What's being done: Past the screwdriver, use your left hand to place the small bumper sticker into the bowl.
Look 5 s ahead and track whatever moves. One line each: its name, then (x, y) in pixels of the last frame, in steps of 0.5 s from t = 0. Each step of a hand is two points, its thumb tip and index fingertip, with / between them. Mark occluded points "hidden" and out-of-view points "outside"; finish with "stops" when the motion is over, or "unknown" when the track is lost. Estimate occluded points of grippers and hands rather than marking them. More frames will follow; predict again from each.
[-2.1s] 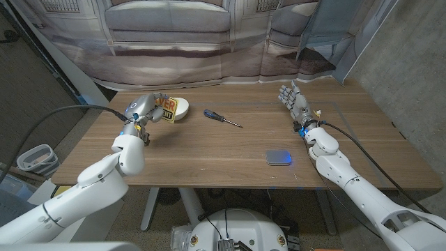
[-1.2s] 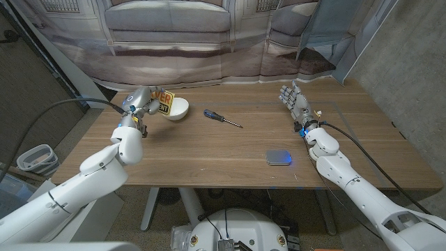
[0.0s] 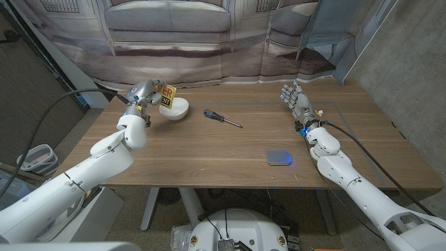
yellow bumper sticker: (155, 93) (158, 90) (161, 87) (165, 87) (168, 90) (171, 96) (172, 100) (172, 103) stops
left robot hand: (160, 96)/(166, 84) (163, 92)/(168, 81) (167, 89)/(171, 79) (170, 89)/(175, 80) (174, 92)/(179, 83) (176, 97)/(182, 89) (179, 101)/(183, 95) (180, 104)/(184, 98) (182, 106)/(186, 100) (183, 109)/(187, 102) (182, 110)/(187, 104)

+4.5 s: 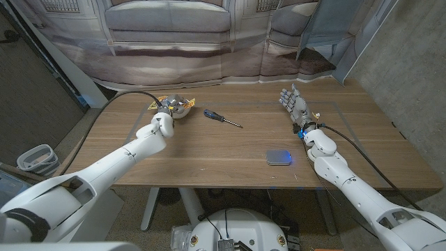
yellow bumper sticker: (171, 103) (171, 105) (170, 106) (168, 107) (165, 107) (163, 107) (162, 107) (161, 107) (161, 108) (164, 110) (166, 109)
right robot hand: (293, 84)/(283, 89) (292, 84)/(282, 89) (292, 83)/(282, 88) (290, 83)/(281, 88) (289, 83)/(280, 87) stops

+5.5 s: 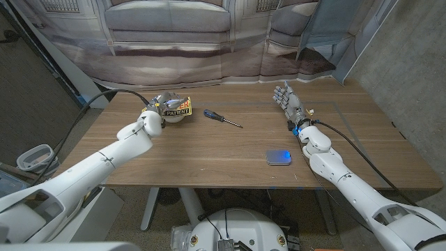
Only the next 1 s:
left robot hand: (187, 100)/(179, 97) (186, 96)/(178, 93) (184, 92)/(176, 88)

